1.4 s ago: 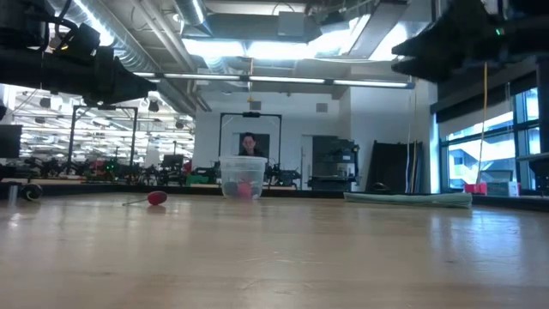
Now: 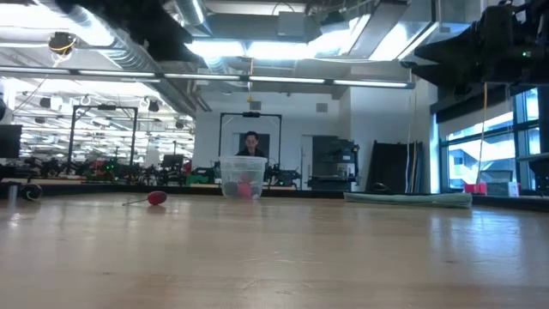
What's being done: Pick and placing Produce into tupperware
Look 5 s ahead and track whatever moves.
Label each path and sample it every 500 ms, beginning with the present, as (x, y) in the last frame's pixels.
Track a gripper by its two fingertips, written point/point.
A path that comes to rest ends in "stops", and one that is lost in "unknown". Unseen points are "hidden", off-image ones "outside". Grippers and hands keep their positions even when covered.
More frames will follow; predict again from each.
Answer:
red cherry with stem: (155, 198) (155, 198) (155, 198) (155, 198) (155, 198) (155, 198) (156, 198) (156, 198) (158, 194) (179, 163) (244, 96)
robot's left gripper: (195, 59)/(187, 40) (203, 77)/(196, 54) (190, 94)/(183, 75) (170, 143)/(160, 134) (159, 181)/(148, 181) (159, 194)/(149, 197) (157, 198)/(148, 201) (156, 199)/(150, 201) (154, 200)/(152, 200) (179, 163)/(178, 163) (246, 94)/(247, 93)
robot's right gripper: (414, 51)/(411, 68) (413, 61)/(410, 77) (412, 65)/(410, 80) (412, 69)/(409, 83) (412, 69)/(409, 83) (412, 69)/(409, 83) (412, 70)/(409, 84) (412, 70)/(409, 84) (412, 70)/(409, 83) (412, 68)/(409, 82) (412, 64)/(410, 79)

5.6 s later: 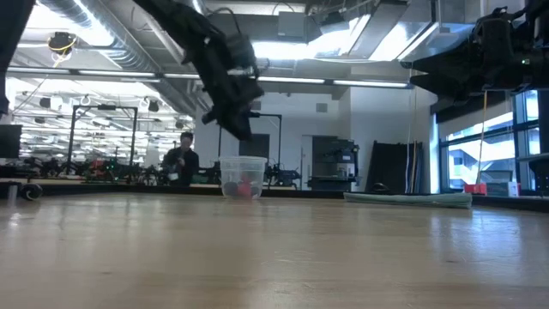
red cherry with stem: (244, 136) (243, 154) (244, 171) (244, 189) stops
robot's left gripper: (246, 139)/(249, 139) (245, 152)/(249, 151) (244, 152)/(251, 150) (229, 59)/(232, 51) (136, 59)/(140, 54) (82, 118)/(79, 114) (75, 143)/(73, 142) (68, 154)/(71, 155) (41, 177)/(56, 180) (43, 177)/(54, 180) (46, 179)/(62, 180)

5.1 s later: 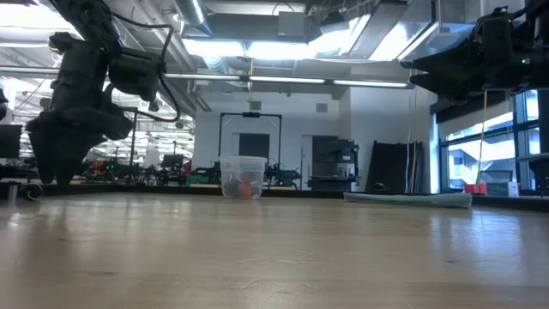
dark eggplant: (28, 192) (28, 192) (28, 192) (28, 192) (28, 192) (28, 193) (28, 194) (29, 194) (29, 193) (31, 192) (52, 187)
robot's left gripper: (51, 179)/(64, 180) (60, 180)/(61, 181) (52, 178)/(49, 180) (67, 179)/(68, 182) (56, 177)/(72, 182) (38, 178)/(59, 183) (16, 187)/(33, 199) (12, 188)/(28, 199) (15, 191)/(28, 199) (21, 194)/(30, 199) (33, 193)/(40, 197)

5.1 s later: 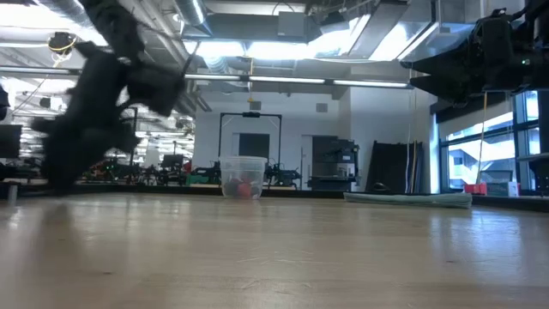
dark eggplant: (57, 185) (168, 129) (241, 111) (239, 162) (238, 182) stops
robot's left gripper: (54, 188)/(60, 191) (195, 126)/(201, 122) (244, 116)/(248, 114) (244, 155)/(245, 155) (254, 38)/(255, 38) outside outside (122, 12)/(125, 7) (126, 45)/(129, 39) (137, 68)/(140, 63) (141, 78)/(144, 75)
robot's right gripper: (412, 66)/(409, 81) (413, 62)/(410, 78) (413, 58)/(410, 75) (413, 58)/(410, 75) (414, 51)/(411, 69) (412, 3)/(410, 23) outside/(431, 6) (428, 26)/(437, 35) (429, 48)/(438, 58) (427, 58)/(436, 69) (421, 68)/(430, 80)

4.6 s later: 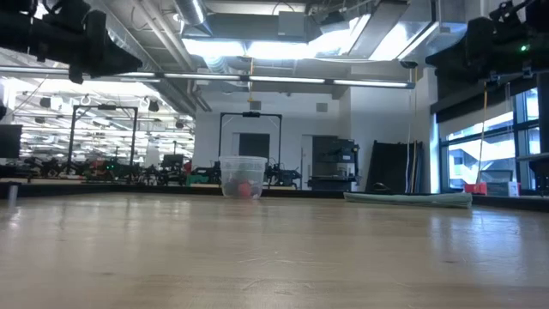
robot's left gripper: (138, 70)/(141, 65) (142, 80)/(144, 77) (144, 96)/(145, 95) (145, 103)/(146, 102) stops
robot's right gripper: (425, 60)/(434, 71) (420, 72)/(429, 84) (420, 73)/(429, 85) (419, 79)/(428, 91) (416, 96)/(425, 106) stops

